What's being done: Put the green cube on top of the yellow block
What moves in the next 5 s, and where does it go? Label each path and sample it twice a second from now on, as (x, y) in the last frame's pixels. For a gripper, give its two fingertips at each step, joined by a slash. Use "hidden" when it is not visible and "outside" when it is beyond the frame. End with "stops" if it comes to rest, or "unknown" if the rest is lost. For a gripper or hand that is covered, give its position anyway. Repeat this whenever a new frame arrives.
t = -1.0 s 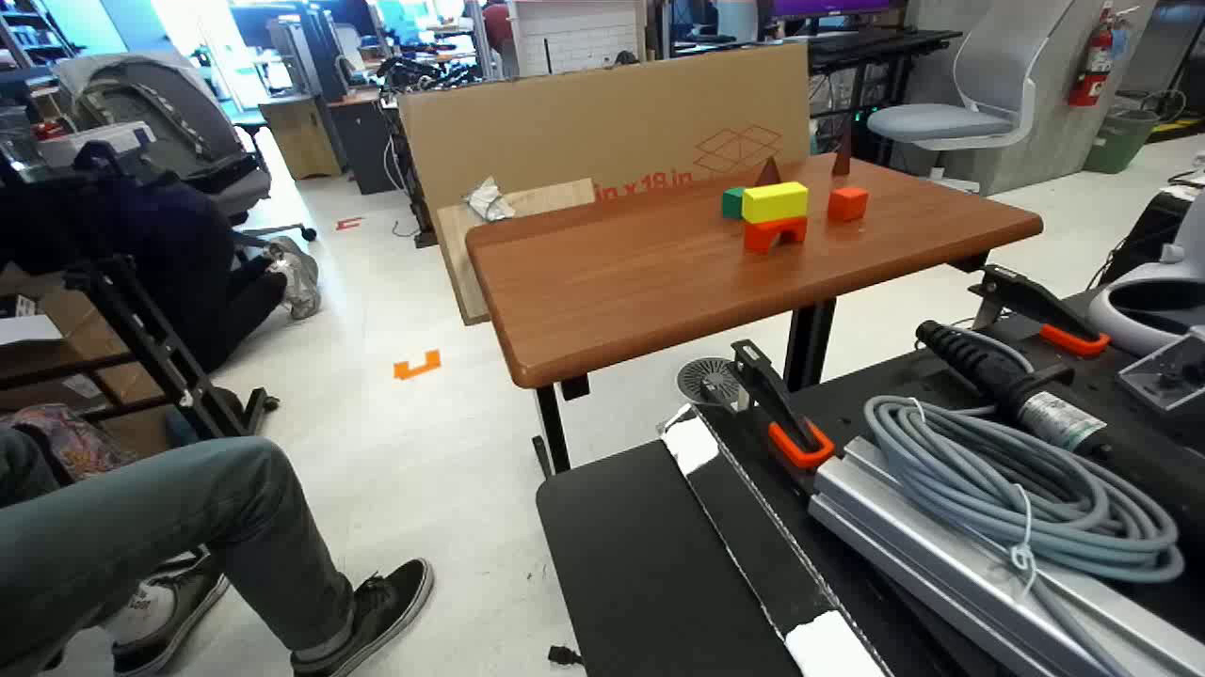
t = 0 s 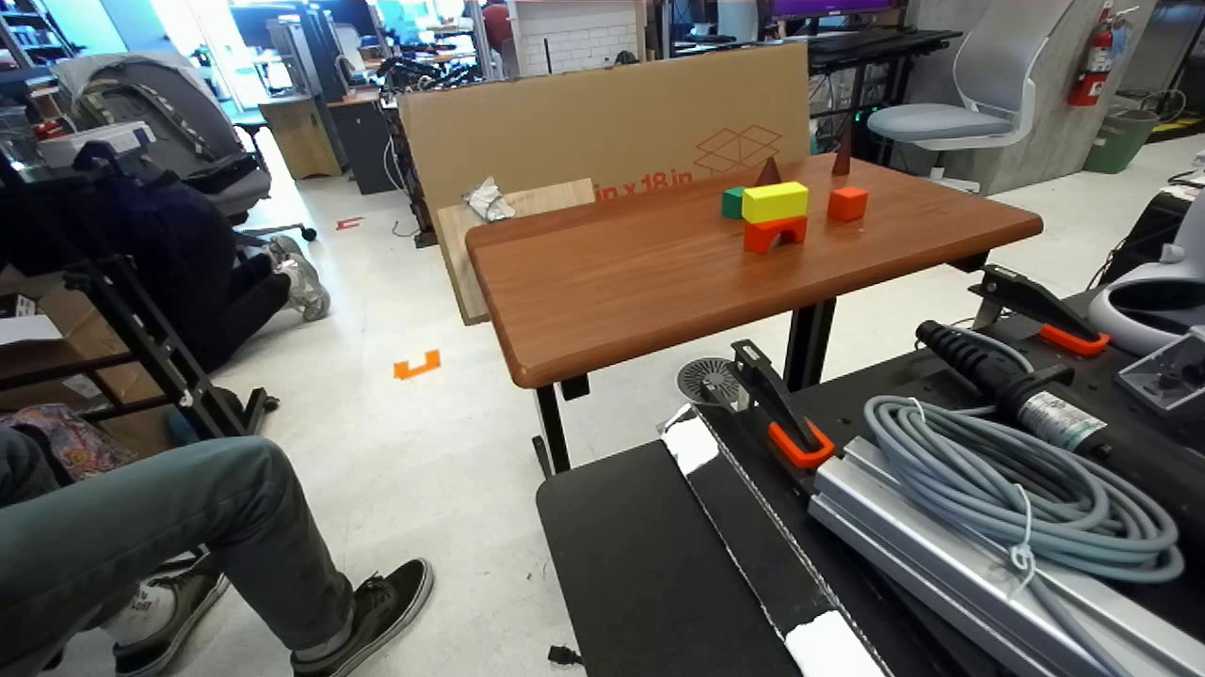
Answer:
green cube: (736, 203) (736, 203) (736, 203) (736, 203) (736, 203) (736, 203) (736, 203) (736, 203) (736, 207) (740, 166) (757, 134)
gripper: outside outside outside (795, 82)/(710, 98) (781, 124)/(717, 151) (748, 159)/(691, 184) (756, 181)/(702, 205) (746, 207)/(709, 221) (741, 215)/(719, 218) (748, 180)/(721, 180) (768, 150)/(738, 150)

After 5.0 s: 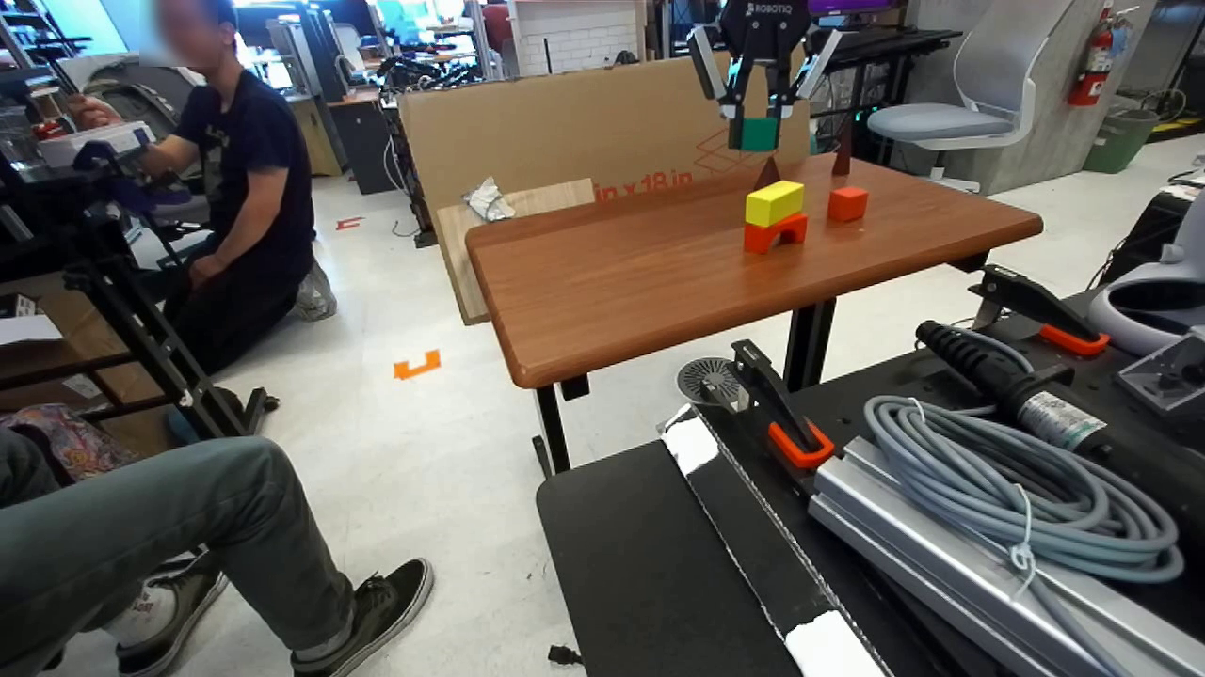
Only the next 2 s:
green cube: (757, 134) (798, 139) (796, 149) (796, 168) (789, 177)
gripper: (768, 150)/(738, 150) (811, 151)/(782, 156) (808, 158)/(779, 165) (808, 177)/(779, 184) (803, 181)/(770, 189)

